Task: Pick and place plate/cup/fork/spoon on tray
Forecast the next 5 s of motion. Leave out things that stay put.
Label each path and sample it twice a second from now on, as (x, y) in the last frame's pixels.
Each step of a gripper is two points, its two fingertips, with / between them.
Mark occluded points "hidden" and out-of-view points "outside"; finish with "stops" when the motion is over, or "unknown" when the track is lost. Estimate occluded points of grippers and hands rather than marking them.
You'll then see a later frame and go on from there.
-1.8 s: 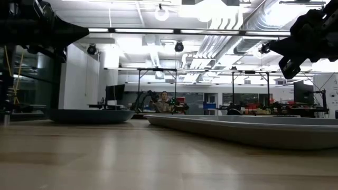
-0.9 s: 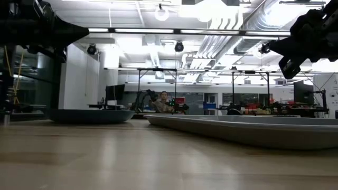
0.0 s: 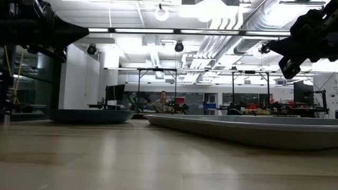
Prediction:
dark blue plate: (89, 116) (89, 116) (89, 116) (89, 116) (89, 116) (89, 116) (89, 116) (89, 116) (99, 110) (142, 87) (202, 81)
robot's left gripper: (89, 32)/(89, 32) (89, 32)/(89, 32) (89, 32)/(89, 31) (89, 32)/(89, 31) (89, 30)/(89, 30) (95, 11)/(95, 11) (101, 73)/(106, 68) (103, 115)/(113, 112) (106, 121)/(107, 121) (157, 62)/(157, 61) (216, 73)/(216, 73)
robot's right gripper: (270, 48)/(270, 48) (270, 48)/(270, 48) (272, 6)/(272, 6) (238, 11)/(238, 11) (230, 57)/(230, 57) (231, 58)/(231, 58) (231, 60)/(231, 60) (231, 60)/(231, 60) (231, 60)/(231, 60) (229, 39)/(229, 39) (239, 26)/(239, 26)

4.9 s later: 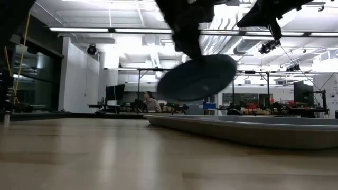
dark blue plate: (197, 78) (224, 94) (241, 105) (244, 112) (247, 116) stops
fork with pink handle: hidden hidden hidden hidden hidden hidden hidden hidden hidden (241, 66) (200, 36)
robot's left gripper: (205, 66)/(205, 66) (228, 106)/(228, 106) (252, 98)/(253, 98) (249, 103)/(253, 102) (212, 88)/(218, 84) (192, 26)/(196, 15) (162, 4)/outside (162, 1)/outside (162, 1)/outside (165, 6)/outside (188, 39)/(194, 28)
robot's right gripper: (238, 26)/(238, 26) (239, 26)/(239, 26) (239, 28)/(239, 28) (240, 28)/(240, 28) (239, 27)/(239, 27) (262, 75)/(271, 79) (290, 108)/(306, 106) (293, 124)/(306, 124) (294, 117)/(295, 117) (223, 56)/(224, 57) (196, 30)/(196, 30)

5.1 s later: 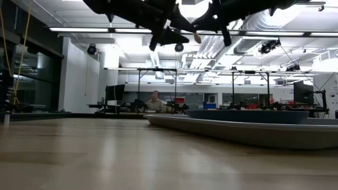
fork with pink handle: (195, 33) (190, 18) (185, 13) (180, 11) hidden hidden hidden hidden hidden hidden hidden
robot's left gripper: (190, 41)/(197, 31) (200, 26)/(204, 13) (199, 7)/(199, 2) (198, 9)/(198, 3) outside outside outside outside outside outside outside
robot's right gripper: (192, 25)/(192, 26) (185, 6)/(185, 7) outside outside outside/(208, 1) outside outside outside outside (242, 4)/(242, 4) outside

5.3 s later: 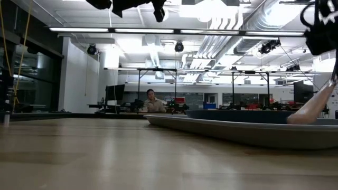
dark blue plate: (247, 117) (247, 117) (247, 117) (247, 117) (247, 117) (244, 117) (240, 117) (237, 117) stops
fork with pink handle: (320, 101) (317, 114) (317, 122) (317, 126) stops
robot's right gripper: (337, 75)/(337, 75) (332, 103)/(332, 103) (337, 119)/outside (328, 121)/(337, 127) (326, 106)/(330, 109) (308, 116)/(308, 116) (298, 115)/(298, 115) (335, 86)/(335, 86) outside outside outside

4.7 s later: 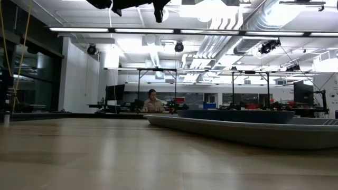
robot's left gripper: outside outside outside outside outside outside outside outside outside (156, 4)/outside (146, 7)/outside
robot's right gripper: outside outside outside outside outside outside outside outside (265, 42)/(268, 53) (226, 23)/(227, 34) (207, 21)/(209, 31)

